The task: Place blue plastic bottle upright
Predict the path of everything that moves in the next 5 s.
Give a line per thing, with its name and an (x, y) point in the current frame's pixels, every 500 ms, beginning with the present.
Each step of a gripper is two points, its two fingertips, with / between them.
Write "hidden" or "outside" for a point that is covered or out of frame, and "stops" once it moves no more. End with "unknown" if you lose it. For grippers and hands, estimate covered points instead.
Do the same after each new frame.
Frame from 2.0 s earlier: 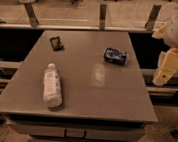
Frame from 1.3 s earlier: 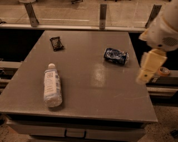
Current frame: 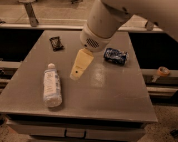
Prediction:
clear plastic bottle with blue and white label: (52, 87) (52, 87) (52, 87) (52, 87) (52, 87) (52, 87) (55, 86) (55, 80) (62, 54) (59, 44) (61, 42)
robot gripper with yellow fingers: (74, 78)/(90, 42) (62, 73)/(85, 44) (50, 68)/(80, 47) (41, 71)/(77, 55) (30, 75)/(74, 66) (37, 79)/(70, 70) (46, 78)/(65, 73) (46, 72)/(64, 67) (51, 48)/(67, 41) (47, 37)/(63, 30) (49, 34)/(65, 27)

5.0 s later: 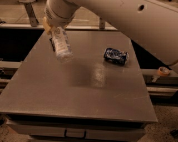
clear plastic bottle with blue and white label: (61, 42) (68, 31) (74, 24) (80, 23) (77, 22) (76, 25) (76, 28) (75, 28) (73, 31) (74, 37) (75, 43)
robot gripper with yellow fingers: (49, 34)/(65, 27) (55, 20)/(68, 14) (63, 10)/(73, 5) (71, 8)/(80, 3) (68, 7)/(77, 2) (66, 11)/(76, 5) (64, 16)/(75, 7) (62, 16)/(74, 7) (61, 21)/(72, 10) (61, 30)/(71, 16) (61, 38)/(70, 23)

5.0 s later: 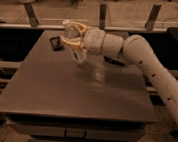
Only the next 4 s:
clear plastic bottle with blue and white label: (75, 43) (76, 47) (76, 50) (76, 50) (76, 51) (79, 51) stops
robot gripper with yellow fingers: (61, 38)/(70, 23) (63, 42)/(72, 27) (64, 44)/(74, 30) (63, 50)/(74, 30) (61, 64)/(75, 29) (63, 65)/(84, 24) (66, 63)/(87, 21) (88, 37)/(107, 11) (110, 11)/(126, 0)

